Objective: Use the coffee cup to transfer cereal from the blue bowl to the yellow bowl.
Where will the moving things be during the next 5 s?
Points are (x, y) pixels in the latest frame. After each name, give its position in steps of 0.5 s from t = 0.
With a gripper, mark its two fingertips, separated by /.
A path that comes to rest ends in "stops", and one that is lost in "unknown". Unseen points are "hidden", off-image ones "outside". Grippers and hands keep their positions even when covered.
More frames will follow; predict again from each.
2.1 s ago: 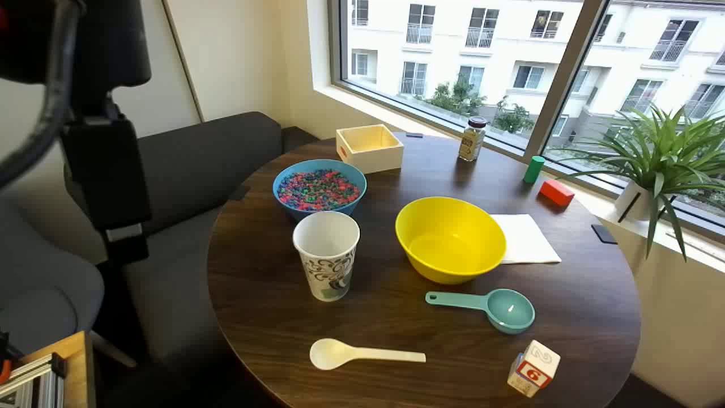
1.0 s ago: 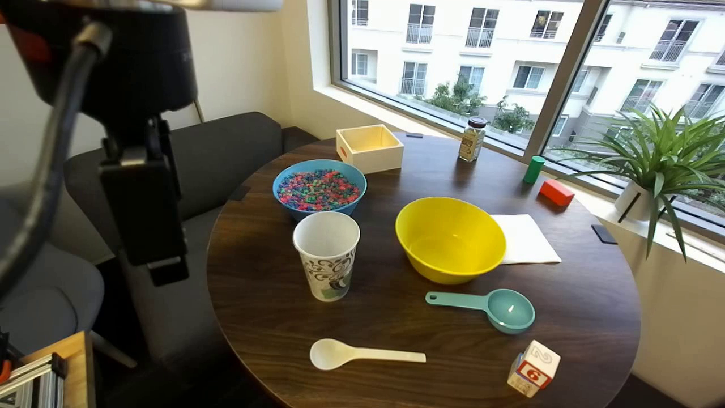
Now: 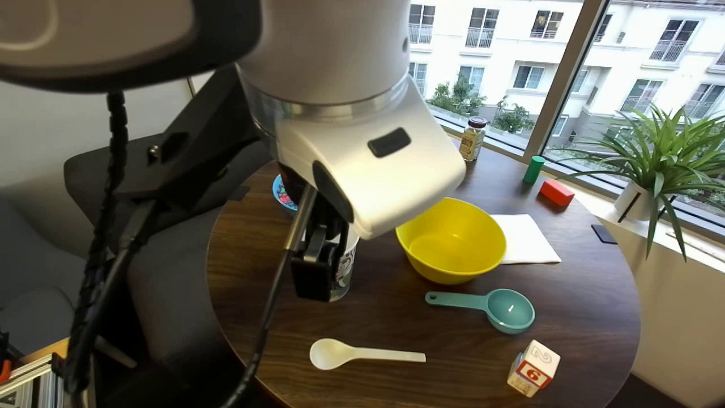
gripper: (327, 286)/(345, 217) (337, 300)/(365, 237) (337, 320)/(371, 261) (328, 321)/(365, 268) (327, 316)/(366, 269) (326, 314)/(366, 270) (323, 308)/(362, 268) (322, 301)/(362, 264) (319, 299)/(358, 263) (318, 301)/(357, 265) (321, 294)/(347, 270)

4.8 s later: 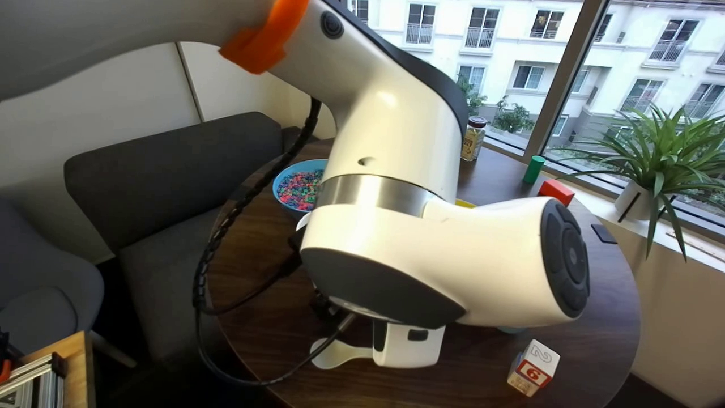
patterned white paper cup: (327, 256) (330, 250) (326, 235) (323, 219) (320, 202) (325, 182) (330, 162) (345, 146) (358, 147) (351, 150) (349, 152)
gripper: (319, 298)/(352, 268) (322, 290)/(347, 266) (317, 286)/(342, 260) (315, 272)/(339, 247) (349, 244)/(364, 222) (349, 234)/(362, 213) (365, 199)/(371, 184) (383, 158)/(384, 151) (391, 151)/(393, 147) (382, 153)/(385, 150) (380, 153)/(384, 150)

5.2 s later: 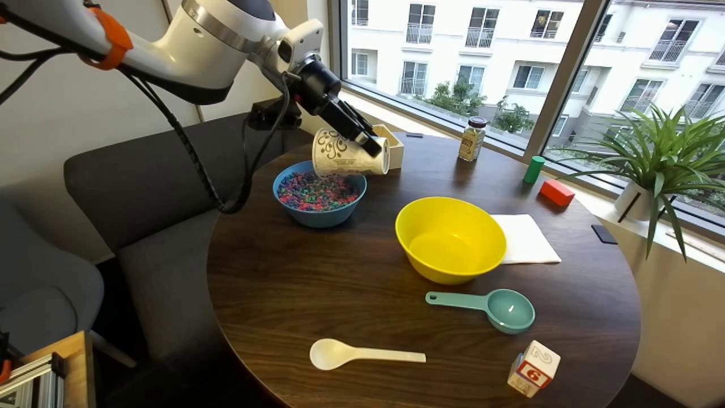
patterned white paper cup: (349, 153) (344, 167) (342, 173) (338, 179) (338, 178) (334, 175) (334, 168) (334, 165) (331, 167) (326, 169) (323, 168)
gripper: (379, 150)/(384, 148) (368, 164)/(375, 160) (366, 165)/(375, 164) (363, 172)/(372, 171) (361, 170)/(370, 169) (357, 168)/(366, 167) (358, 163)/(365, 159) (359, 161)/(365, 156) (357, 160)/(360, 156) (350, 170)/(353, 166) (350, 170)/(352, 164)

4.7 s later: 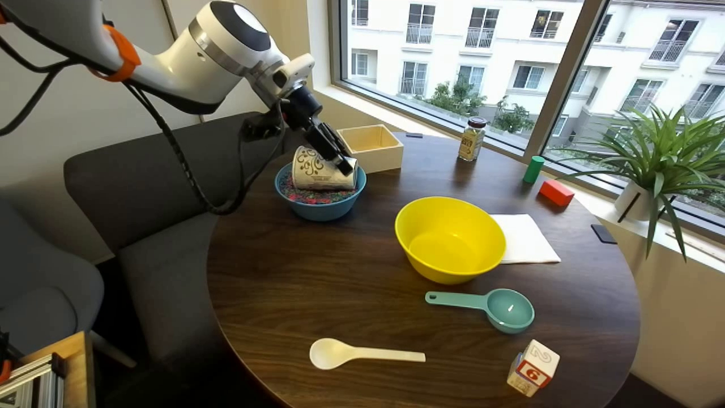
patterned white paper cup: (324, 170) (323, 166) (323, 160) (326, 152) (329, 143) (333, 139) (341, 137) (360, 142) (390, 151) (439, 165) (478, 182)
gripper: (350, 170)/(353, 165) (350, 170)/(352, 163) (350, 166)/(352, 157) (354, 162)/(357, 152) (359, 155)/(361, 143) (364, 146)/(368, 133) (368, 149)/(372, 135) (381, 152)/(386, 137) (427, 171)/(434, 151) (477, 186)/(487, 161) (531, 207)/(540, 180)

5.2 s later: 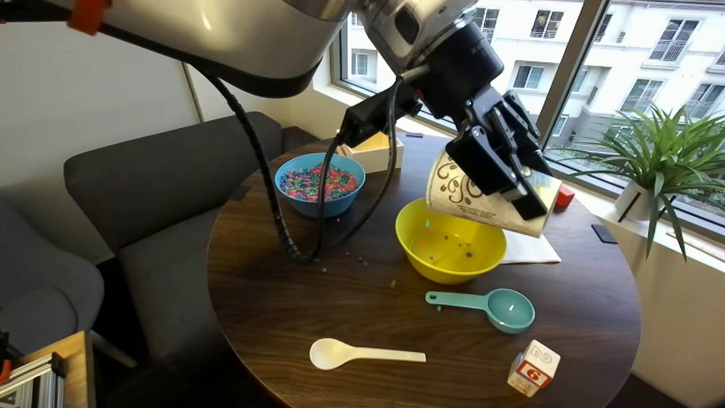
patterned white paper cup: (491, 190) (514, 186) (517, 178) (517, 173) (522, 162) (492, 170) (443, 167) (385, 172) (343, 185) (323, 195) (312, 198)
gripper: (541, 213)/(549, 186) (564, 207)/(571, 181) (569, 185)/(575, 165) (570, 169)/(575, 153) (576, 146)/(577, 137) (539, 173)/(548, 156) (481, 189)/(493, 167) (410, 208)/(424, 184) (365, 227)/(382, 201) (338, 243)/(356, 216) (337, 244)/(355, 218)

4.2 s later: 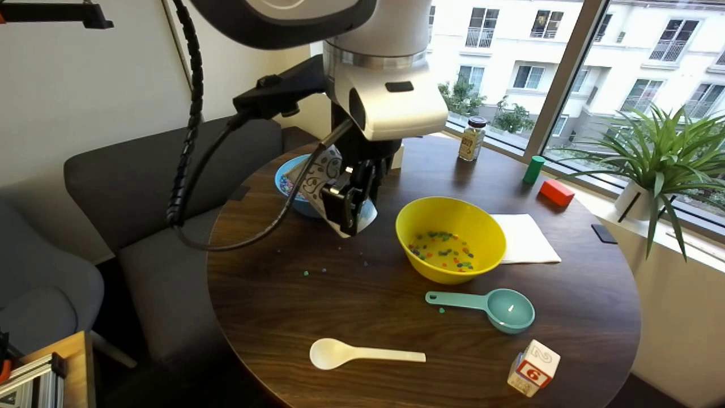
patterned white paper cup: (330, 193) (318, 196) (307, 199) (296, 203) (281, 220) (269, 228) (266, 243) (263, 259) stops
gripper: (351, 234)/(369, 208) (336, 245)/(355, 218) (334, 245)/(353, 218) (310, 248)/(329, 221) (292, 263)/(312, 237) (270, 264)/(293, 239) (263, 283)/(286, 257) (261, 300)/(284, 273) (260, 310)/(287, 275) (264, 332)/(298, 285) (294, 329)/(327, 281)

